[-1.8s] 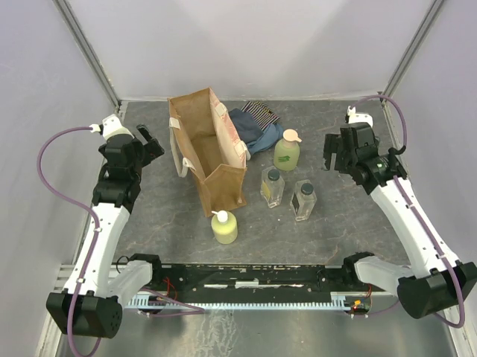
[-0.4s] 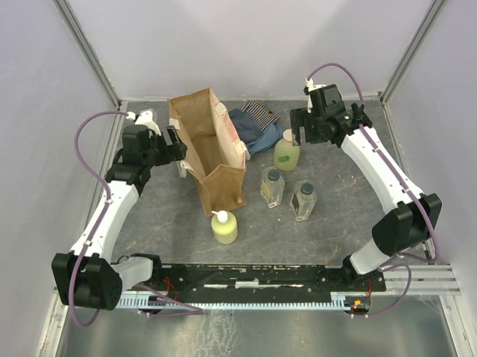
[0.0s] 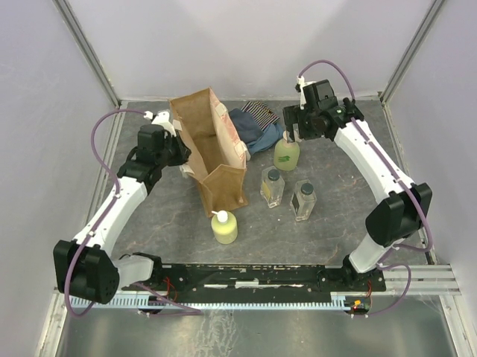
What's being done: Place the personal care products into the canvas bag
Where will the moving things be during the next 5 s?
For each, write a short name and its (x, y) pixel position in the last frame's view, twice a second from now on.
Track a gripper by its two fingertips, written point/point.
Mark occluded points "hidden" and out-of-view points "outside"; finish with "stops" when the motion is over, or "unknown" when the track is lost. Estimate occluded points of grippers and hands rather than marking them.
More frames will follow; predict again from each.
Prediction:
tan canvas bag: (211, 153) (211, 159) (210, 160) (210, 160) (210, 160) (207, 161) stops
green pump bottle: (287, 152) (287, 152) (288, 152) (287, 149) (283, 132) (234, 103) (200, 135) (204, 142) (204, 147) (201, 152) (204, 157)
robot's left gripper: (189, 151)/(190, 151) (190, 158)/(191, 158) (189, 160)/(189, 160) (188, 160)/(190, 160) (188, 161)/(189, 161) (187, 162)/(188, 162) (187, 163)/(187, 163) (186, 165)/(186, 165) (188, 167)/(189, 167) stops
robot's right gripper: (289, 139)/(314, 134) (282, 141)/(305, 135) (283, 146)/(300, 140) (285, 147)/(297, 142) (284, 133)/(298, 129) (243, 99)/(256, 93) (203, 128)/(214, 120) (202, 137)/(213, 129) (194, 149)/(204, 139) (193, 149)/(203, 139) (196, 154)/(205, 144)

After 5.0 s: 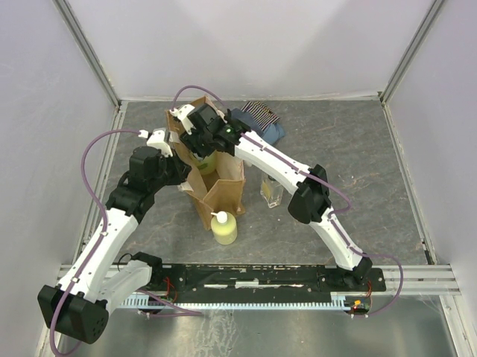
clear bottle with yellow label: (272, 187) (272, 187) (272, 187) (272, 187) (272, 187) (271, 187) (275, 189) (249, 137) (225, 148) (215, 123) (210, 147)
robot's right gripper: (196, 154)/(205, 144) (195, 151)/(208, 138) (212, 119)/(237, 102) (274, 156)/(301, 142) (265, 180)/(289, 166) (262, 184)/(280, 173) (269, 181)/(281, 173) (248, 126)/(261, 115) (216, 141)/(224, 127) (211, 115)/(220, 100) (198, 142)/(204, 128)

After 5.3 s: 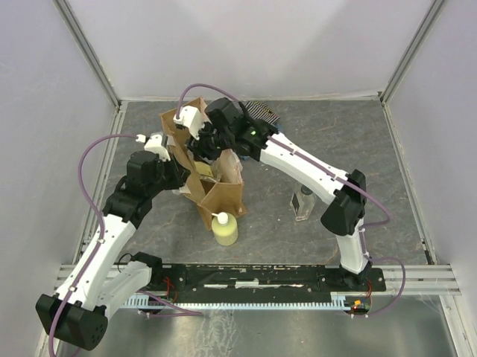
clear bottle with black label: (303, 201) (303, 201) (303, 201) (303, 201) (303, 201) (303, 201) (303, 201) (303, 201) (298, 191) (256, 131) (216, 163)
robot's right gripper: (195, 158)/(200, 145) (194, 163)/(199, 151) (197, 164)/(202, 153) (196, 152)/(207, 130) (249, 135)/(274, 117) (302, 174)/(330, 165) (296, 186)/(323, 179) (295, 198)/(316, 191) (297, 191)/(310, 186) (260, 122)/(272, 112) (216, 161)/(223, 147)

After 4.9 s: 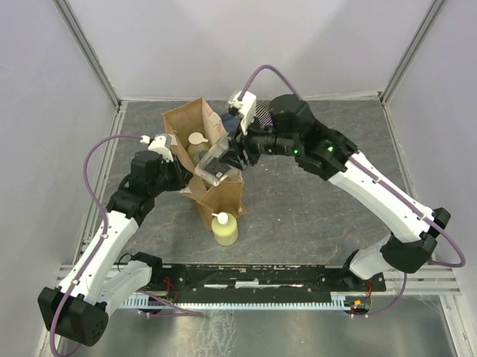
clear bottle with black label: (217, 162) (209, 165) (206, 155) (210, 167) (211, 174) (211, 178) stops
robot's right gripper: (219, 157)/(226, 144) (207, 164)/(214, 150) (203, 151)/(211, 137) (204, 168)/(211, 155) (203, 176)/(209, 164) (204, 179)/(210, 167) (199, 172)/(211, 152) (231, 167)/(249, 142) (231, 233)/(243, 207) (223, 236)/(235, 211) (217, 227)/(228, 206)

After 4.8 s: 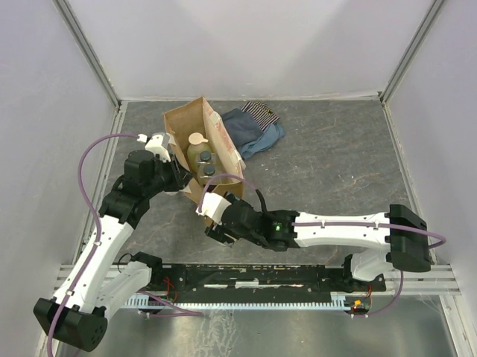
yellow pump bottle: (225, 229) (225, 229) (225, 230) (246, 224) (248, 171) (224, 165) (222, 175) (224, 182) (223, 186) (224, 188) (223, 190)
robot's right gripper: (218, 230)/(230, 207) (214, 230)/(223, 212) (214, 225)/(219, 217) (238, 222)/(243, 213) (244, 163)/(252, 153) (204, 146)/(210, 136) (214, 168)/(220, 159) (216, 178)/(222, 170) (215, 183)/(220, 176) (217, 190)/(223, 182) (216, 190)/(222, 182)

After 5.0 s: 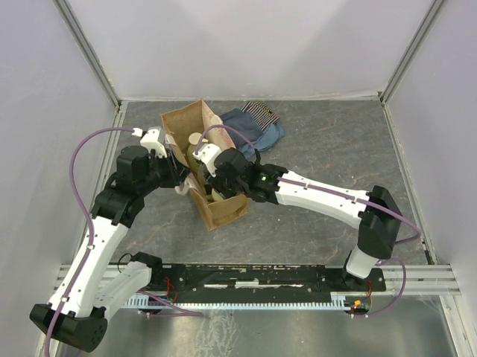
robot's left gripper: (185, 169)/(190, 169) (185, 169)/(189, 169) (171, 168)/(192, 167) (146, 163)/(173, 158) (127, 172)/(153, 165) (141, 168)/(165, 162) (140, 171)/(164, 165) (132, 164)/(157, 157) (138, 164)/(161, 157) (144, 161)/(167, 156) (143, 161)/(167, 155)
robot's right gripper: (217, 190)/(222, 182) (217, 189)/(231, 172) (236, 163)/(259, 143) (294, 165)/(322, 154) (316, 171)/(343, 167) stops

